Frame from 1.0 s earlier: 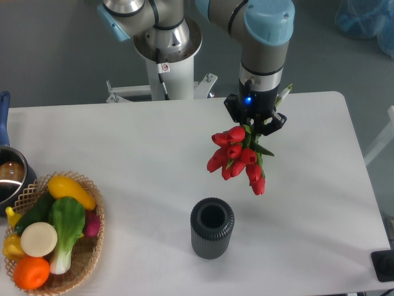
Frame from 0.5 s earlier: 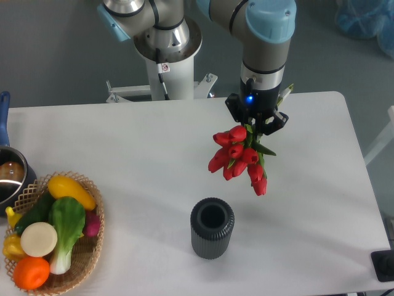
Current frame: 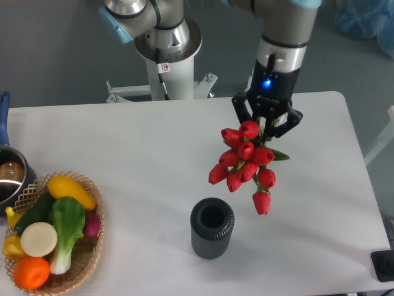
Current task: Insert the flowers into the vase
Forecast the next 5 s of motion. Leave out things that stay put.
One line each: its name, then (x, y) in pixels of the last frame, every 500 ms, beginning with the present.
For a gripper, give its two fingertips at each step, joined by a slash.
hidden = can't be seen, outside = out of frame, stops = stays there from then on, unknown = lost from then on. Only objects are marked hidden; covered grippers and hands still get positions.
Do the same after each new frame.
red tulip bouquet: (248, 161) (237, 169) (221, 181) (221, 200) (222, 209) (222, 211) (222, 213) (215, 212) (207, 210) (198, 208) (195, 208)
gripper: (259, 147)/(257, 146) (235, 163)/(232, 162) (222, 182)/(216, 179) (221, 204)/(214, 199) (224, 209)/(216, 203) (225, 212)/(217, 206) (226, 213)/(217, 206) (215, 213)/(207, 206) (209, 212)/(200, 204) (204, 211)/(195, 203) (203, 212)/(192, 202)

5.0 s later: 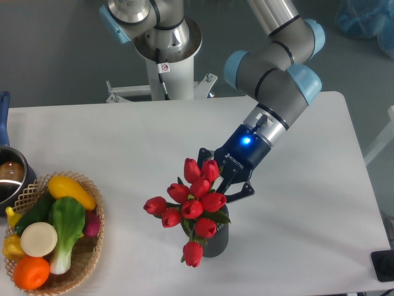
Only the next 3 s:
red tulip bouquet: (195, 208) (196, 217) (203, 213) (210, 204) (213, 198) stops
dark grey ribbed vase: (210, 227) (207, 226) (199, 220) (203, 218) (207, 217) stops
gripper: (203, 212)/(192, 202) (216, 216)/(192, 196) (234, 216)/(200, 189) (244, 209)/(208, 184) (252, 186)/(217, 167) (257, 176)/(222, 158) (276, 151)/(239, 139)

